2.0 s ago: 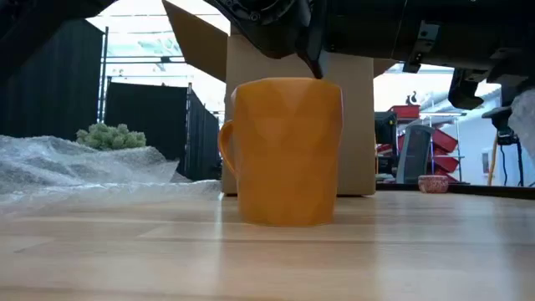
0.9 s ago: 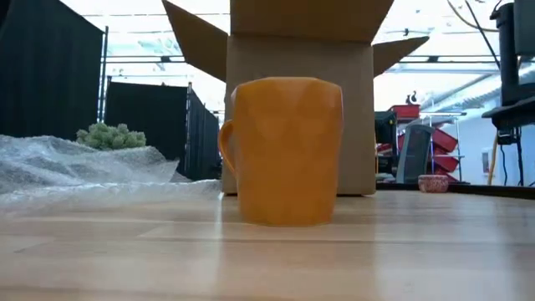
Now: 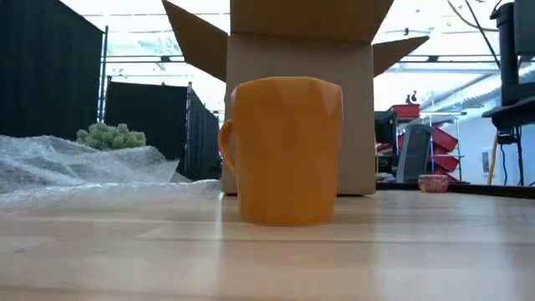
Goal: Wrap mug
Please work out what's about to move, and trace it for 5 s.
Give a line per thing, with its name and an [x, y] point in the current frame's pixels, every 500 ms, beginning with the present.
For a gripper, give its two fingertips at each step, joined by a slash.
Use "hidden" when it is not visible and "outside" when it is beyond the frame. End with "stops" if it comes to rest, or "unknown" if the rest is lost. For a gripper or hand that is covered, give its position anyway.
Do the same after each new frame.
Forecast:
right gripper: outside outside [322, 71]/[330, 74] [322, 84]/[336, 87] [336, 42]/[349, 46] outside outside outside outside outside outside

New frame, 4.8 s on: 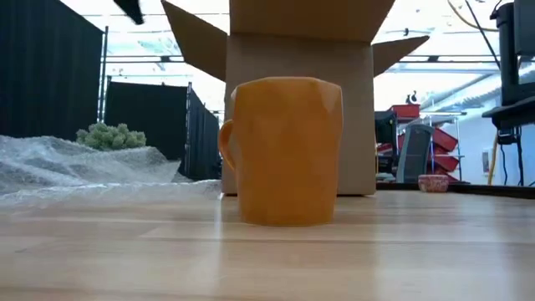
orange mug: [285, 150] [285, 150] [285, 150] [303, 150] [348, 150] [384, 153] [414, 157] [444, 161] [456, 163] stops
bubble wrap sheet: [88, 174] [88, 174] [88, 174] [88, 174] [88, 174] [88, 174] [88, 174] [88, 174] [85, 174] [83, 169] [90, 147]
left gripper: [137, 24]/[143, 23] [129, 49]/[136, 47] [125, 64]/[132, 62] [128, 63]/[135, 60] [131, 62]/[139, 59] [136, 79]/[145, 76] [142, 109]/[152, 105] [148, 138]/[160, 134] [153, 164]/[163, 161] [157, 184]/[164, 181] outside
right gripper: outside outside [336, 76]/[349, 84] [321, 102]/[341, 110] [354, 122]/[366, 123] [378, 118]/[386, 118] [395, 99]/[401, 100] [411, 80]/[417, 83] [414, 68]/[418, 72] [405, 61]/[410, 65] [391, 54]/[397, 59]

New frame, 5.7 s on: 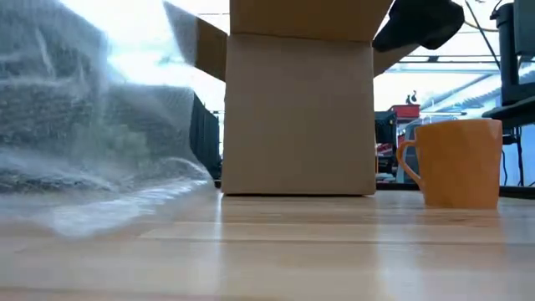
bubble wrap sheet: [99, 117] [113, 128] [124, 139] [134, 150] [140, 149] [251, 138] [238, 149] [224, 161] [250, 191] [280, 219] [280, 230]
left gripper: outside outside outside outside outside outside outside [112, 19]/[120, 17] outside outside [44, 177]/[62, 175]
right gripper: [372, 45]/[379, 52] [356, 61]/[363, 68] [284, 81]/[292, 89] [203, 120]/[215, 130] [255, 195]/[262, 207] [396, 222]/[410, 227] outside outside outside [531, 217]/[533, 213] outside

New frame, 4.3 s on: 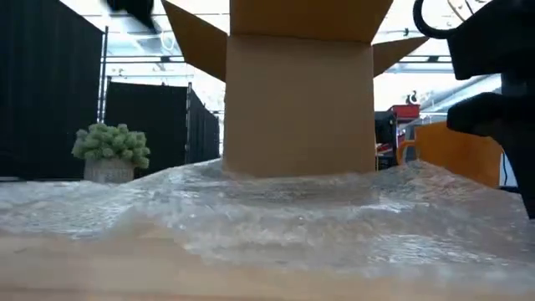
orange mug: [456, 163] [456, 163] [456, 163] [456, 163] [456, 163] [450, 103] [370, 50] [337, 86] [304, 121] [278, 149] [278, 149]
bubble wrap sheet: [280, 213] [280, 227] [280, 230] stops
left gripper: outside [29, 193]/[48, 192] [90, 128]/[101, 123] [109, 111]/[119, 105] [115, 107]/[125, 103] [119, 108]/[129, 104] [119, 108]/[129, 104] [117, 109]/[126, 105] stops
right gripper: [531, 217]/[533, 213] outside [469, 40]/[477, 43] [455, 110]/[465, 110] [460, 151]/[468, 148] [460, 96]/[468, 94] outside outside outside outside outside

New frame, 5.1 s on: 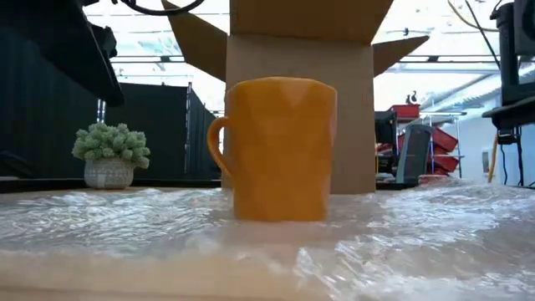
orange mug: [278, 149] [278, 149] [278, 149] [278, 149] [276, 150] [275, 150] [280, 150] [285, 150] [286, 150] [291, 149] [305, 147]
bubble wrap sheet: [284, 230] [293, 226] [341, 184] [238, 163] [242, 146] [238, 146] [238, 150] [242, 150] [233, 160] [231, 167] [235, 186]
left gripper: [114, 106]/[124, 102] [121, 101]/[131, 97] [123, 102]/[133, 98] [123, 102]/[133, 98] [125, 100]/[135, 95] outside [234, 116]/[244, 109] [230, 115]/[251, 100] [235, 108]/[257, 96] [245, 88]/[266, 82] [248, 97]/[275, 91]
right gripper: outside outside [435, 25]/[443, 30] [299, 7]/[306, 13] [234, 33]/[240, 40] [234, 45]/[240, 52] [244, 46]/[251, 53] [255, 59]/[266, 64] [299, 89]/[314, 95] [297, 95]/[312, 99] [309, 78]/[325, 82]

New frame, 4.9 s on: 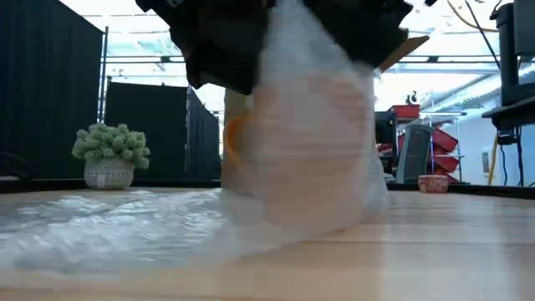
orange mug: [308, 149] [295, 140] [300, 141] [304, 141] [299, 140] [296, 139] [308, 141] [319, 144] [330, 146] [336, 147] [345, 146]
bubble wrap sheet: [234, 184] [238, 192] [243, 198] [249, 203] [253, 205] [255, 205] [257, 192] [275, 190] [280, 206] [280, 209] [288, 209]
left gripper: [249, 94]/[276, 90] [244, 109]/[269, 96] [250, 106]/[273, 94] [257, 103]/[278, 93] [260, 106]/[278, 95] [261, 109]/[278, 97] [269, 99]/[286, 89] [265, 82]/[283, 74] [284, 64]/[300, 58] [285, 90]/[311, 72] [288, 98]/[317, 75]
right gripper: [313, 89]/[328, 93] [293, 33]/[313, 38] [329, 98]/[354, 97] [366, 162]/[394, 156] [378, 153]/[397, 157] [357, 110]/[369, 117] [348, 109]/[362, 110] [354, 126]/[369, 126] [337, 133]/[352, 134] [336, 127]/[350, 129] [343, 111]/[357, 112]

